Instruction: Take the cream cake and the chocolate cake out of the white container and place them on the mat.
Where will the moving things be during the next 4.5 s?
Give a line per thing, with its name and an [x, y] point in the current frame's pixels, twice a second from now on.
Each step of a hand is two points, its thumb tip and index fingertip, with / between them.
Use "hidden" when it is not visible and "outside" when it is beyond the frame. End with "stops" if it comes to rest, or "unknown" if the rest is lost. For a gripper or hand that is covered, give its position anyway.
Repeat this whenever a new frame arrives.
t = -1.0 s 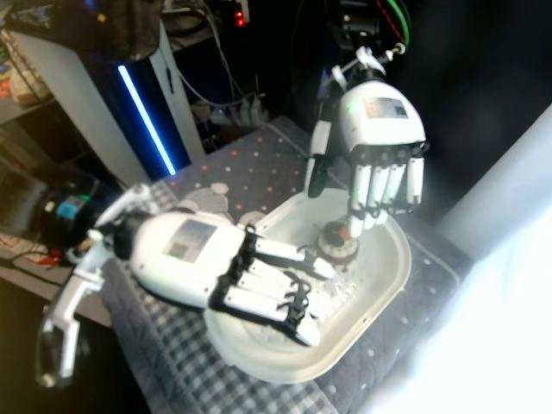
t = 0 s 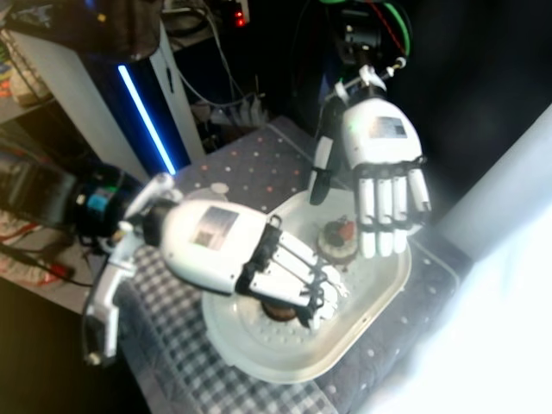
cream cake with strawberry: [338, 242] [338, 242] [338, 242] [335, 235] [342, 221] [319, 176] [286, 148] [262, 161] [259, 171] [256, 182]
brown chocolate cake: [281, 303] hidden hidden hidden [269, 301] [238, 250] [203, 209] [192, 211] stops
left robot hand: [288, 271]/[339, 280] [290, 276]/[337, 289] [292, 281]/[335, 298] [279, 292]/[304, 302] [260, 281]/[286, 291] [224, 231]/[249, 231] [192, 192]/[215, 192] [178, 193]/[197, 197] [167, 181]/[189, 197] [155, 169]/[180, 196]
right robot hand: [315, 203]/[368, 255] [314, 212]/[362, 267] [314, 221]/[356, 278] [323, 231]/[349, 252] [329, 216]/[355, 232] [306, 169]/[329, 188] [276, 138]/[292, 160] [258, 146]/[276, 164] [282, 127]/[313, 146] [306, 109]/[350, 129]

